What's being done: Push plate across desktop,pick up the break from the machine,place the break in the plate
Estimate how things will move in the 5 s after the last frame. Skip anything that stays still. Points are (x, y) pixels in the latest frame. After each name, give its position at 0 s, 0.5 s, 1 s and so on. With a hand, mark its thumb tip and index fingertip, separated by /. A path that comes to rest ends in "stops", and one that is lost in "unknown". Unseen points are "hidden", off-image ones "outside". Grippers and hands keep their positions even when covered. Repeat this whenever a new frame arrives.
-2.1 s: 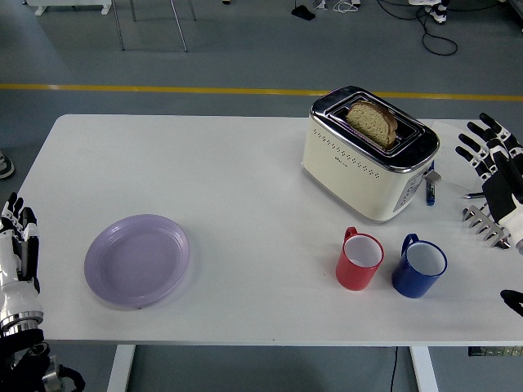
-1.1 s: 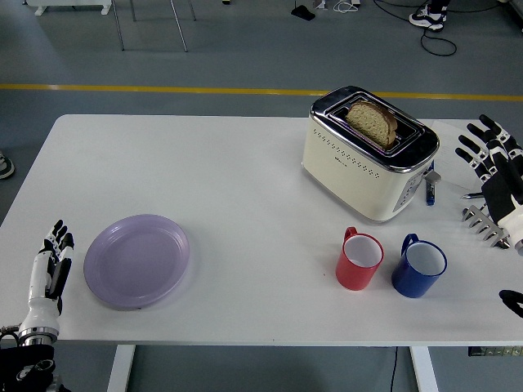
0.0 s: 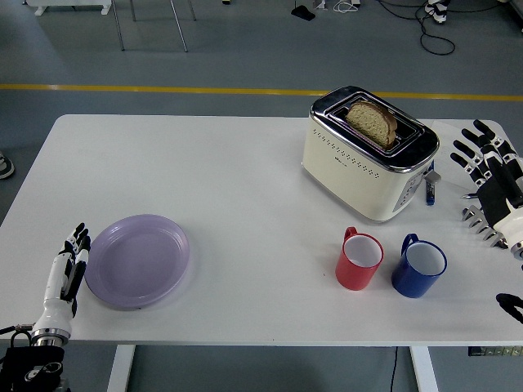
purple plate: (136, 261) (139, 262) (153, 264) (170, 264) (186, 266) (201, 267) (217, 268) (235, 269) (251, 269) (264, 269) (270, 269)
left robot hand: (86, 238)/(82, 225) (90, 240)/(86, 226) (100, 242)/(97, 227) (109, 244)/(112, 230) (119, 247)/(125, 234) (131, 249)/(141, 235) (143, 249)/(154, 236) (158, 249)/(172, 237) (172, 248)/(188, 236) (185, 247)/(202, 235) (186, 243)/(205, 229)
right robot hand: (482, 138)/(475, 122) (480, 140)/(473, 123) (476, 147)/(468, 131) (476, 146)/(468, 130) (474, 147)/(467, 131) (475, 145)/(467, 130) (474, 145)/(466, 128) (474, 144)/(466, 127) (474, 141)/(467, 125) (475, 140)/(467, 124) (474, 138)/(467, 121)

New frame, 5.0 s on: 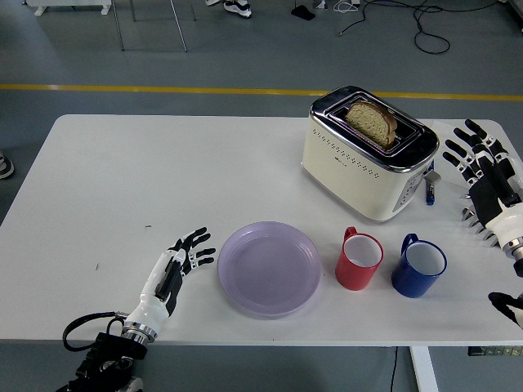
slice of bread: (370, 132) (370, 132) (370, 132) (370, 132) (370, 132) (370, 132) (370, 132) (369, 130) (367, 127) (376, 91) (368, 42)
left robot hand: (186, 243)/(205, 229) (112, 204)/(123, 190) (62, 185)/(73, 171) (63, 185)/(73, 172) (66, 180)/(76, 165) (65, 177)/(74, 162) (65, 175)/(73, 160) (65, 174)/(73, 159) (65, 173)/(73, 158) (65, 172)/(72, 157) (61, 169)/(69, 153)
right robot hand: (474, 138)/(467, 121) (488, 96)/(481, 78) (422, 93)/(422, 69) (367, 105)/(373, 63) (348, 109)/(352, 69) (351, 120)/(357, 87) (354, 122)/(364, 95) (357, 119)/(366, 96) (359, 112)/(366, 93) (375, 66)/(382, 48) (367, 9)/(378, 0)

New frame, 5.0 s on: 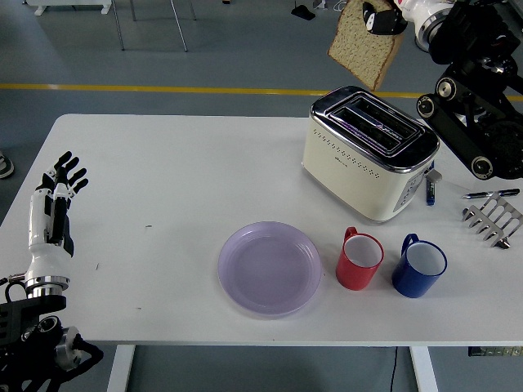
slice of bread: (368, 42) (302, 104) (272, 186) (269, 236) (270, 253) (276, 252) stops
left robot hand: (61, 169)/(69, 153) (68, 179)/(75, 163) (70, 180)/(77, 164) (71, 182)/(78, 166) (75, 189)/(82, 173) (77, 191)/(84, 175) (78, 192)/(85, 176) (74, 187)/(81, 171) (68, 179)/(75, 163) (60, 171)/(68, 155) (74, 174)/(88, 160)
right robot hand: (367, 9)/(378, 0) (305, 71)/(311, 52) (271, 153)/(276, 136) (267, 206)/(271, 189) (270, 224)/(273, 208) (275, 224)/(274, 202) (265, 214)/(258, 178) (253, 161)/(243, 123) (333, 128)/(322, 97) (471, 124)/(461, 102) (494, 133)/(485, 115)

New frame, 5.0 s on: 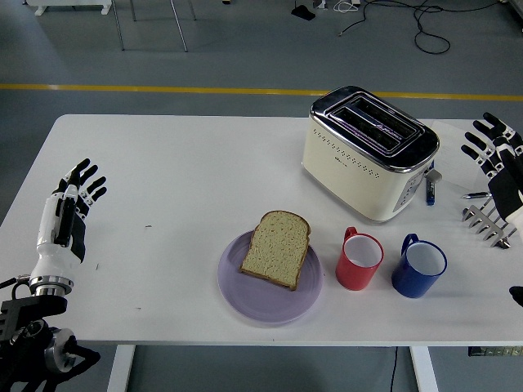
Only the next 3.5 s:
left robot hand: (74, 174)/(88, 160) (69, 175)/(86, 162) (75, 167)/(96, 158) (84, 167)/(106, 158) (84, 167)/(106, 158) (93, 177)/(115, 170) stops
right robot hand: (494, 133)/(485, 115) (499, 131)/(488, 114) (496, 131)/(484, 114) (496, 131)/(482, 114) (497, 134)/(484, 117) (495, 141)/(482, 125) (498, 144)/(486, 128) (502, 141)/(489, 127)

